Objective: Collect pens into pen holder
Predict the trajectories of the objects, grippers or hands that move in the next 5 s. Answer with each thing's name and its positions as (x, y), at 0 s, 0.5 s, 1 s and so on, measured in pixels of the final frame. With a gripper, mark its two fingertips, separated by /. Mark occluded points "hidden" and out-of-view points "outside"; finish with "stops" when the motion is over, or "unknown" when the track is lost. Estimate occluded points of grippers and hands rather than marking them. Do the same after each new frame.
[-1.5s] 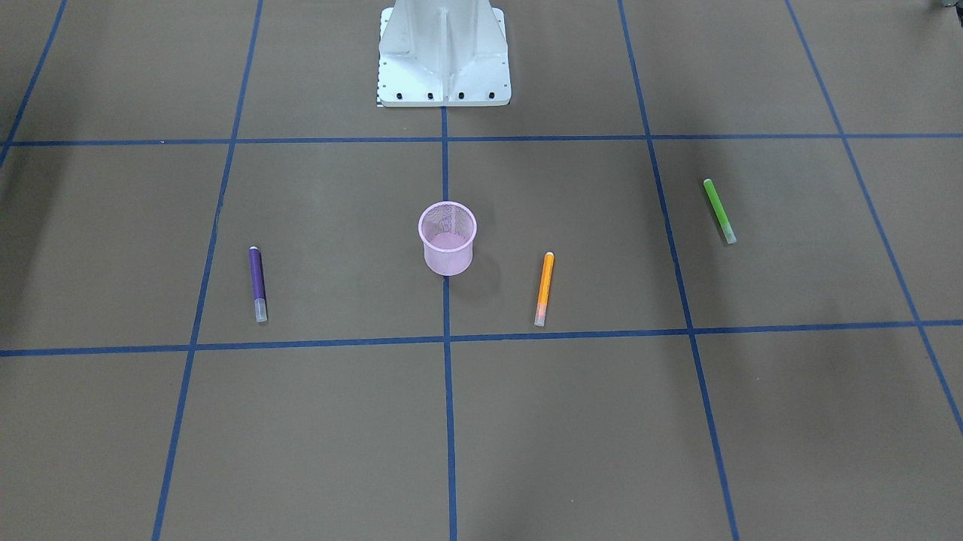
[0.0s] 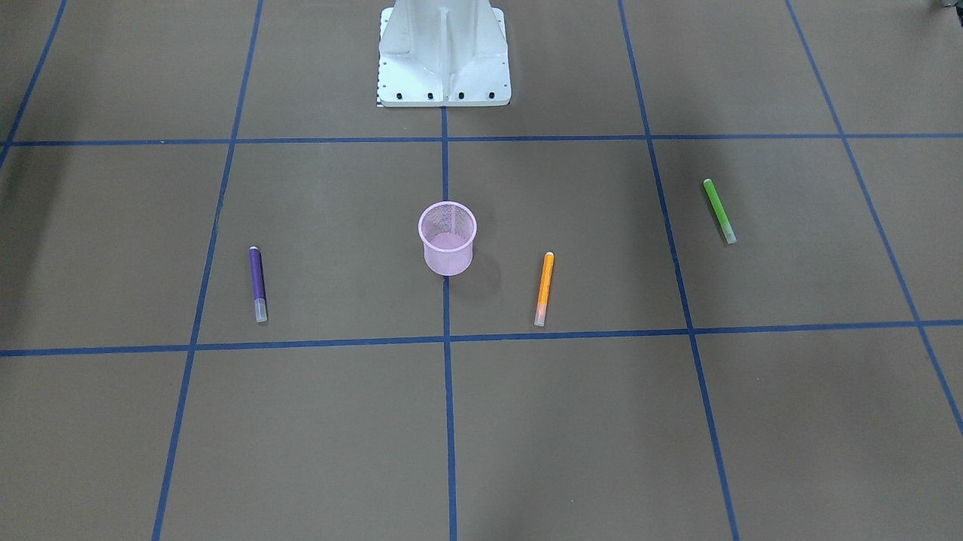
robot's left gripper: outside outside outside/(922, 199) (818, 191)/(768, 197) (757, 188)/(711, 200) (741, 207)/(695, 216) (746, 213)/(700, 219) (749, 215)/(704, 220) (748, 216)/(707, 222) (744, 218)/(708, 223) (737, 219)/(710, 222)

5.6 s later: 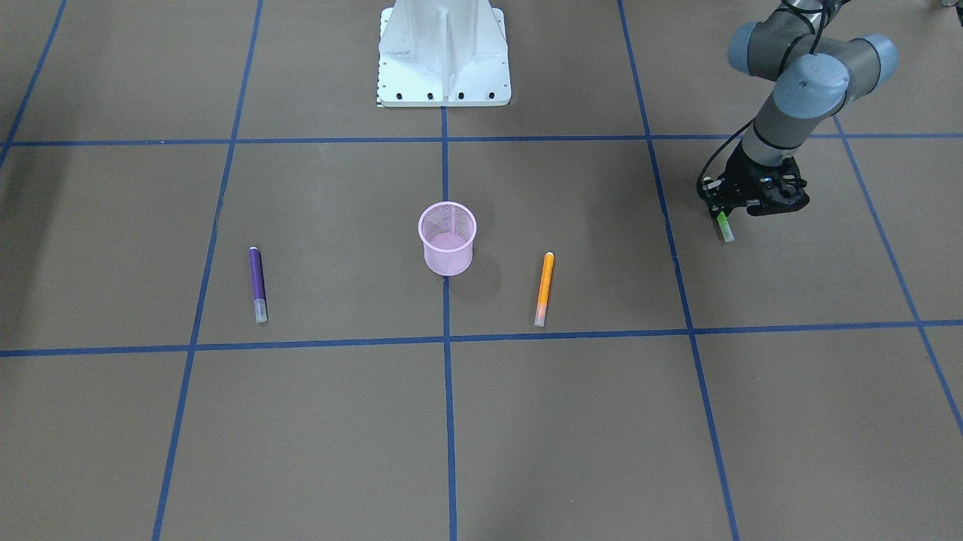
green pen: (718, 210) (725, 222) (732, 234) (723, 245) (674, 254) (618, 265) (598, 268) (594, 268) stops
robot's left gripper: (720, 214)/(712, 215) (728, 211)/(720, 212) (747, 229)/(738, 230) (718, 262)/(709, 263) (651, 268)/(641, 269) (608, 274)/(598, 274) (598, 274)/(588, 275) stops

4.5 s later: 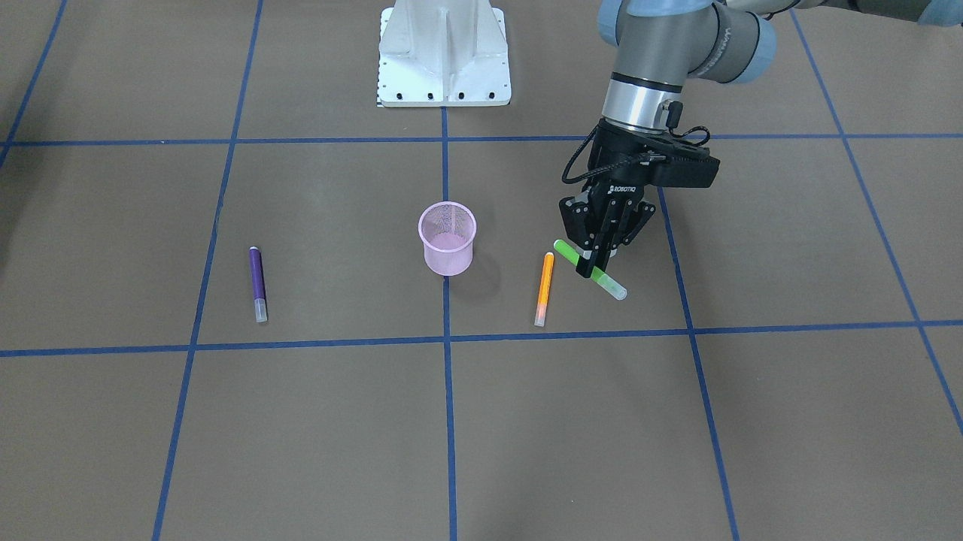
green pen: (590, 269) (590, 270) (590, 270) (583, 268) (558, 261) (533, 253) (509, 248) (486, 247) (463, 246) (447, 245) (449, 246)
robot's left gripper: (594, 276)/(584, 276) (594, 276)/(584, 277) (595, 276)/(584, 277) (593, 275)/(582, 276) (585, 276)/(575, 276) (551, 272)/(540, 272) (512, 250)/(501, 250) (465, 234)/(453, 232) (448, 246)/(436, 245) (450, 248)/(439, 247) (454, 253)/(443, 252)

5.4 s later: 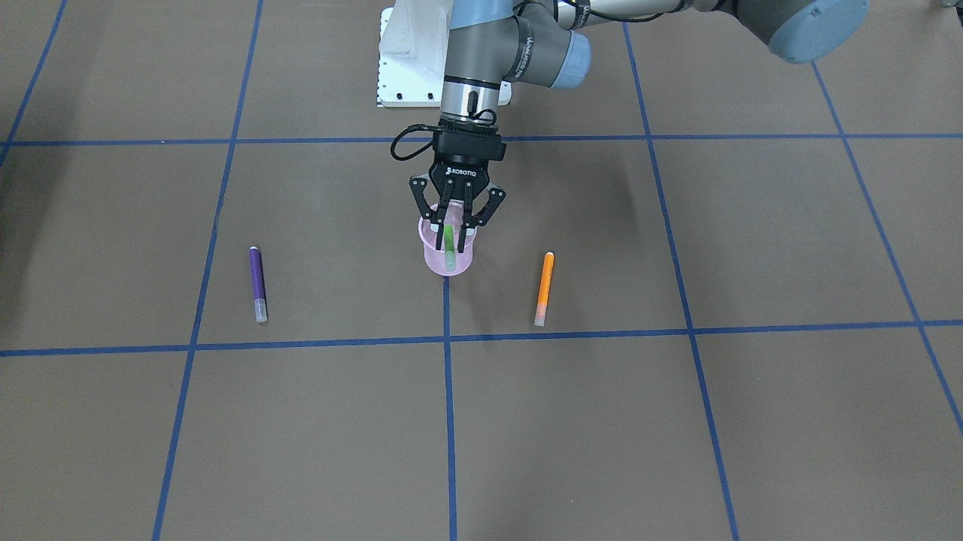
yellow pen: hidden hidden hidden (1, 257) (111, 253) (220, 249) (268, 242) (305, 234) (337, 227) (349, 224) (362, 222)
robot's left gripper: (459, 247)/(429, 242) (470, 231)/(410, 217) (532, 266)/(469, 258) (569, 295)/(509, 290) (575, 303)/(518, 299) (582, 310)/(528, 305) (569, 307)/(522, 301) (565, 307)/(523, 301) (558, 304)/(522, 299) (555, 304)/(526, 300) (549, 304)/(527, 301)
robot's right gripper: outside outside outside (0, 295)/outside (141, 274)/(129, 279) (233, 257)/(222, 264) (291, 246)/(280, 253) (319, 240)/(309, 247) (349, 230)/(339, 237) (371, 225)/(362, 233) (374, 225)/(364, 232)

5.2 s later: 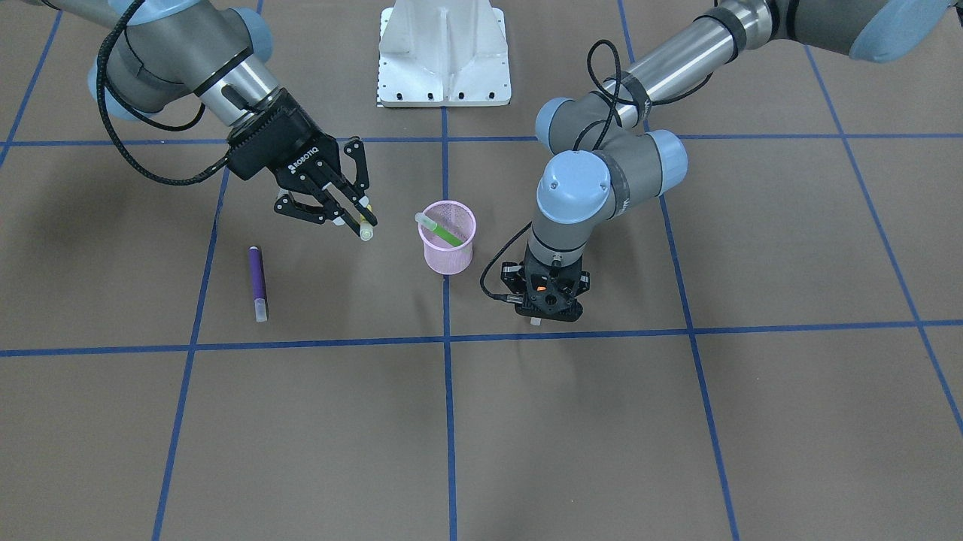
orange pen: (540, 289) (542, 289) (557, 294) (584, 301) (589, 303) (594, 304) (593, 302) (587, 296) (580, 291) (556, 269) (530, 255)
yellow pen: (366, 221) (370, 218) (393, 214) (433, 212) (442, 218) (451, 223) (453, 230) (452, 237) stops
robot's left gripper: (545, 304)/(528, 301) (540, 304)/(530, 303) (569, 316)/(559, 315) (590, 322)/(580, 321) (601, 325)/(590, 324) (602, 326)/(591, 325) (602, 326)/(591, 325) (593, 318)/(582, 316) (586, 310)/(574, 307) (569, 286)/(558, 283) (526, 261)/(516, 257)
robot's right gripper: (374, 225)/(364, 232) (379, 221)/(369, 229) (408, 209)/(399, 218) (452, 214)/(442, 221) (471, 225)/(461, 231) (468, 227)/(458, 233) (482, 215)/(443, 240) (462, 215)/(406, 241) (389, 231)/(328, 244) (325, 255)/(262, 258) (289, 277)/(228, 273)

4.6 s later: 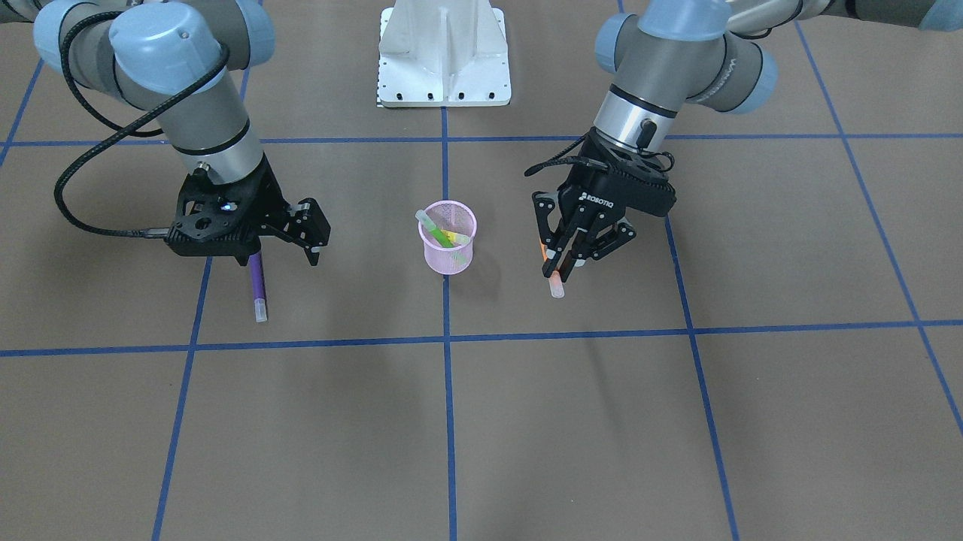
orange pen: (549, 263) (524, 252) (499, 242) (479, 235) (470, 236) (466, 236) stops
robot's left gripper: (559, 280)/(548, 277) (521, 258)/(510, 254) (497, 249)/(486, 244) (485, 248)/(475, 243) (474, 247)/(463, 242) (472, 247)/(462, 242) (473, 248)/(462, 243) (473, 248)/(462, 243) (473, 248)/(463, 244) (473, 249)/(462, 244) (465, 251)/(455, 246)
robot's right gripper: (315, 260)/(251, 261) (283, 281)/(223, 277) (272, 287)/(212, 291) (276, 291)/(222, 302) (277, 290)/(227, 302) (276, 291)/(234, 300) (274, 292)/(240, 299) (273, 292)/(246, 298) (271, 292)/(249, 297) (265, 293)/(256, 295) (252, 297)/(242, 299)

